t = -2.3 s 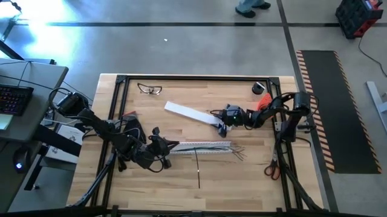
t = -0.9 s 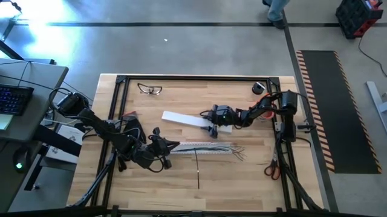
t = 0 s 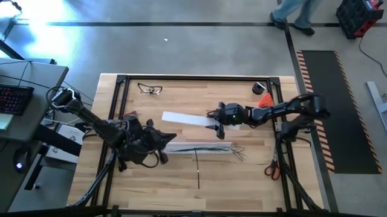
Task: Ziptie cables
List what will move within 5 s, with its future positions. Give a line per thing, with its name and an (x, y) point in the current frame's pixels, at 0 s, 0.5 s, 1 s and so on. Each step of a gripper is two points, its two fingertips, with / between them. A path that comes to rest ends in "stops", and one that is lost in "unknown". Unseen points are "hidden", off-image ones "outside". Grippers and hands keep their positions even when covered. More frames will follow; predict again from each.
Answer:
white duct cover: (201, 121) (195, 135) (192, 143) (192, 143) (192, 144) (192, 145) (192, 143) (192, 144) stops
robot's left gripper: (177, 134)/(177, 134) (162, 145)/(162, 145) (155, 148)/(155, 148) (156, 149)/(156, 149) (156, 149)/(156, 149) (157, 152)/(157, 152) (157, 151)/(157, 151) (157, 150)/(157, 150) (159, 153)/(159, 153) stops
robot's right gripper: (206, 126)/(207, 119) (197, 146)/(196, 137) (195, 147)/(194, 139) (197, 147)/(196, 139) (196, 148)/(195, 140) (197, 147)/(196, 139) (197, 147)/(196, 139) (197, 147)/(196, 139) stops

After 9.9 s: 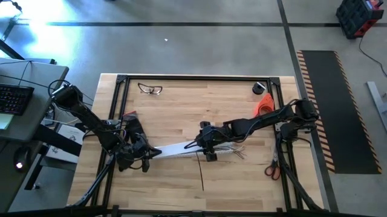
robot's left gripper: (162, 152)/(162, 152) (162, 150)/(162, 150) (167, 144)/(167, 144) (168, 135)/(168, 135) (163, 131)/(163, 131) (162, 136)/(162, 136) (162, 139)/(162, 139) (165, 143)/(165, 143) (167, 148)/(167, 148) stops

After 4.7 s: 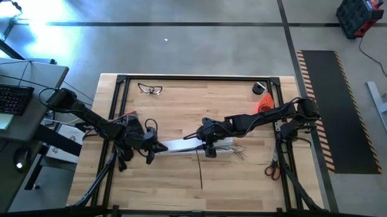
white duct cover: (193, 144) (193, 145) (193, 145) (200, 128) stops
robot's left gripper: (168, 149)/(168, 149) (168, 149)/(168, 149) (168, 149)/(168, 149) (158, 149)/(158, 151) (149, 157)/(149, 162) (150, 155)/(149, 161) (153, 144)/(153, 152) (156, 142)/(157, 151) (155, 141)/(155, 149) (157, 140)/(157, 150) (160, 140)/(160, 150)
robot's right gripper: (196, 147)/(196, 138) (197, 147)/(196, 139) (198, 148)/(197, 140) (203, 135)/(203, 127) (204, 130)/(205, 121) stops

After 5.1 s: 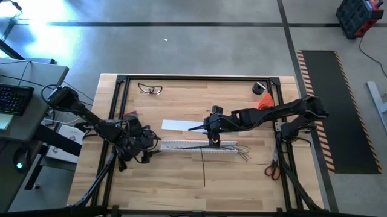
white duct cover: (200, 127) (200, 127) (200, 127) (200, 129) (200, 136) (200, 144) (200, 149) stops
white slotted wire duct: (199, 146) (199, 147) (200, 151) (200, 153) stops
bundle of thin cables: (204, 148) (204, 148) (205, 153) stops
black zip tie: (203, 166) (204, 167) (204, 171) (204, 173) stops
robot's left gripper: (161, 140)/(161, 151) (164, 142)/(164, 152) (164, 147)/(164, 153) (164, 142)/(164, 154) (162, 130)/(165, 141) (161, 141)/(163, 146) (162, 142)/(163, 144) (165, 146)/(165, 148) (166, 148)/(166, 151) stops
robot's right gripper: (203, 132)/(204, 123) (203, 132)/(204, 123) (203, 132)/(204, 123) (203, 133)/(204, 125) (203, 147)/(203, 138) (203, 152)/(203, 144) stops

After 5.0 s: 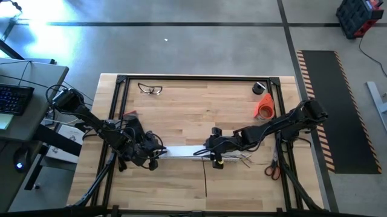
bundle of thin cables: (206, 156) (207, 156) (207, 156) (206, 156) (207, 157) (207, 158) (208, 157) (208, 157) (207, 154) (203, 146) (203, 146)
black zip tie: (205, 175) (207, 176) (206, 176) (206, 176) (207, 176) (207, 167) (209, 164) (212, 161) (215, 158) (215, 137) (209, 130)
robot's left gripper: (166, 149)/(167, 151) (169, 151)/(169, 153) (168, 150)/(169, 153) (172, 147)/(172, 149) (180, 156)/(180, 156) (184, 152)/(184, 152) (189, 155)/(189, 155) (191, 153)/(191, 153) (182, 141)/(182, 141) (193, 164)/(193, 164) (196, 145)/(196, 145)
robot's right gripper: (204, 155)/(204, 147) (205, 156)/(205, 147) (205, 158)/(206, 150) (205, 158)/(206, 150) (207, 158)/(207, 150) (204, 155)/(204, 152) (213, 155)/(213, 154) (220, 158)/(220, 157) (230, 168)/(229, 167) (222, 115)/(223, 115) (222, 157)/(222, 156)

